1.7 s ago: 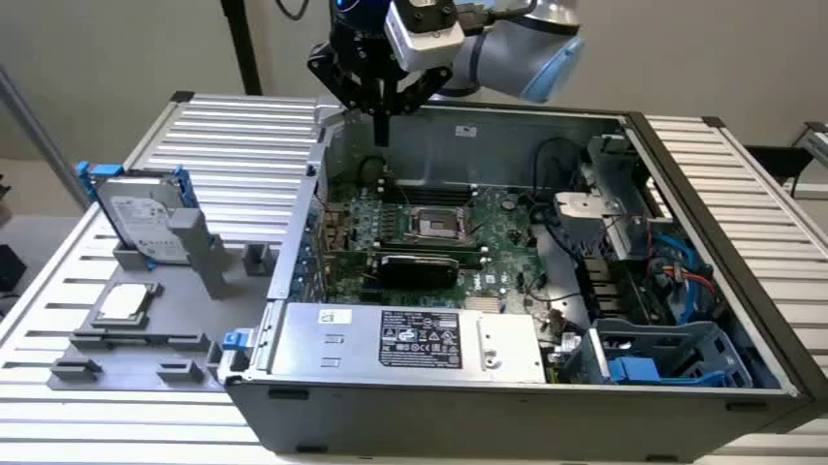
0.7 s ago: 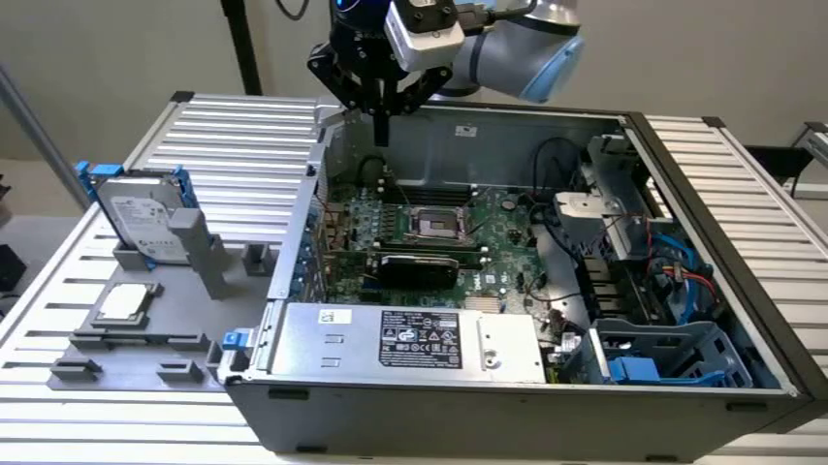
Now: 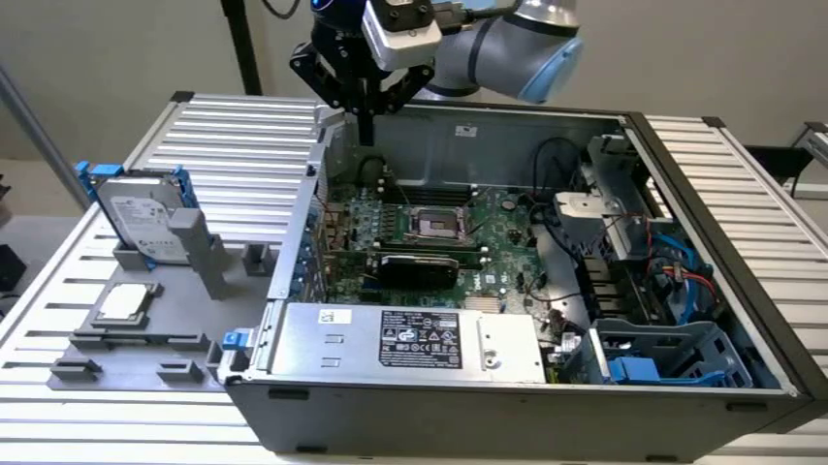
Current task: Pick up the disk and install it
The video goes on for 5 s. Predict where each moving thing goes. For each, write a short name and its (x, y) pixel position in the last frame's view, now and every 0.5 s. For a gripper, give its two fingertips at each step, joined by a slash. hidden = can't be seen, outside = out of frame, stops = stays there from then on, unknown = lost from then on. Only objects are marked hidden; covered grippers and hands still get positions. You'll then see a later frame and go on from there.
gripper: (368, 140)/(368, 140) (346, 139)/(345, 139) (324, 138)/(323, 138) (301, 137)/(301, 137) (279, 137)/(278, 137) (257, 137)/(256, 137) (234, 138)/(234, 138) (212, 139)/(212, 139) (190, 139)/(190, 139) (168, 139)/(167, 139) (147, 138)/(146, 138)

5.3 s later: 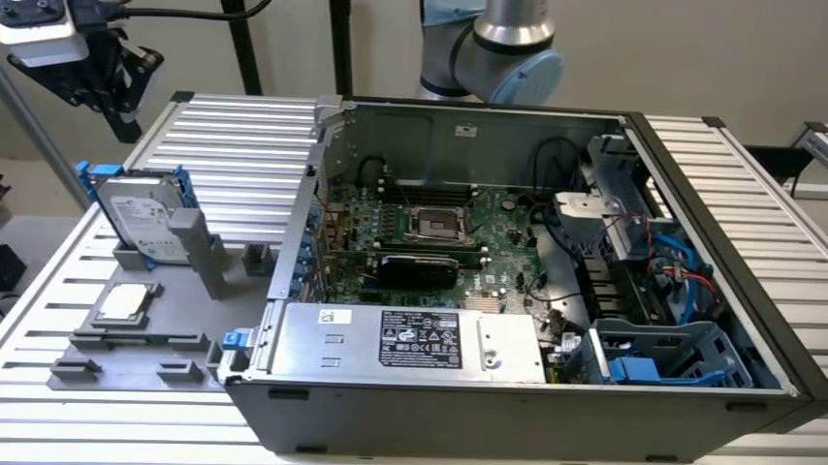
gripper: (135, 136)/(134, 136) (115, 133)/(114, 133) (111, 127)/(110, 127) (110, 124)/(109, 124) (106, 129)/(106, 129) (99, 133)/(98, 133) (94, 139)/(93, 139) stops

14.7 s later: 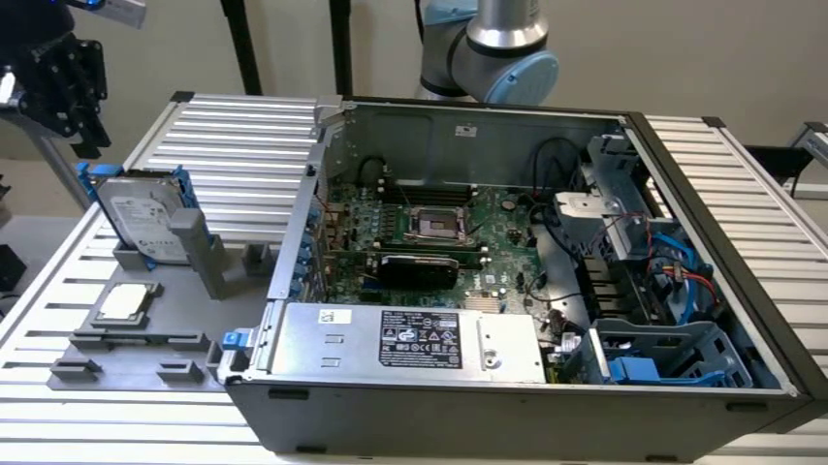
gripper: (99, 145)/(93, 153) (104, 138)/(87, 159) (108, 138)/(86, 167) (112, 145)/(90, 173) (116, 152)/(94, 180) (120, 158)/(98, 186) (123, 164)/(102, 192) (126, 170)/(106, 198) (130, 176)/(110, 204) (132, 182)/(113, 210) (131, 183)/(112, 211)

